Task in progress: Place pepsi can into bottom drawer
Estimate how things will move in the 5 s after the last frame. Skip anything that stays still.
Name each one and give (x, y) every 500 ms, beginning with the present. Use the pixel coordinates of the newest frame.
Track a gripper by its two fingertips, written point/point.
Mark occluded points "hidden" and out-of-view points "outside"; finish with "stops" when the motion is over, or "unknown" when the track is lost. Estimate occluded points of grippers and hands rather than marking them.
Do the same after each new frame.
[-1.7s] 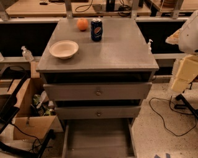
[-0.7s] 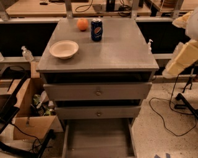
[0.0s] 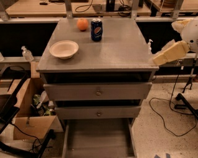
robot gripper: (151, 62)/(173, 25) (135, 54)/(162, 16) (130, 51)/(158, 12) (121, 45)/(149, 16) (109, 40)/(138, 17) (99, 36)/(128, 18) (97, 36)/(125, 17) (90, 36)/(116, 18) (87, 33)/(111, 19) (87, 32)/(109, 20) (86, 31)/(107, 21)

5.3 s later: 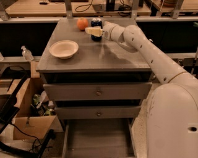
blue pepsi can: (97, 30) (96, 30) (94, 30) (94, 29) (94, 25) (101, 22) (102, 32) (103, 57) (110, 66) (114, 72) (111, 89)
robot gripper: (86, 30)/(105, 22) (89, 28)/(99, 24) (89, 28)/(96, 24) (88, 27)/(95, 23) (89, 24)/(96, 20) (94, 22)/(102, 15) (94, 34)/(104, 23) (95, 59)/(105, 47) (103, 69)/(114, 56) (107, 76)/(117, 63) (105, 94)/(112, 80)

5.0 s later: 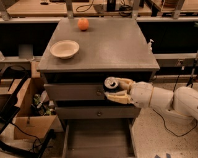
blue pepsi can: (111, 89) (112, 104) (108, 113) (102, 119) (95, 126) (93, 131) (92, 133) (89, 134) (87, 136) stops
robot gripper: (105, 94)/(112, 80) (107, 110)/(113, 95) (104, 119)/(109, 104) (98, 124)/(103, 110) (92, 131)/(97, 118) (89, 136)/(94, 123) (89, 138)/(93, 125) (86, 139)/(90, 127) (84, 141)/(88, 128) (84, 141)/(87, 129) (84, 141)/(86, 130)

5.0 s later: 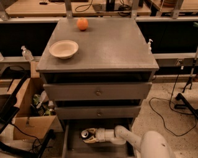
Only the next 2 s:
robot gripper: (84, 141)/(86, 130) (83, 143)/(86, 132) (83, 143)/(86, 132) (83, 144)/(87, 129) (84, 151)/(88, 125)

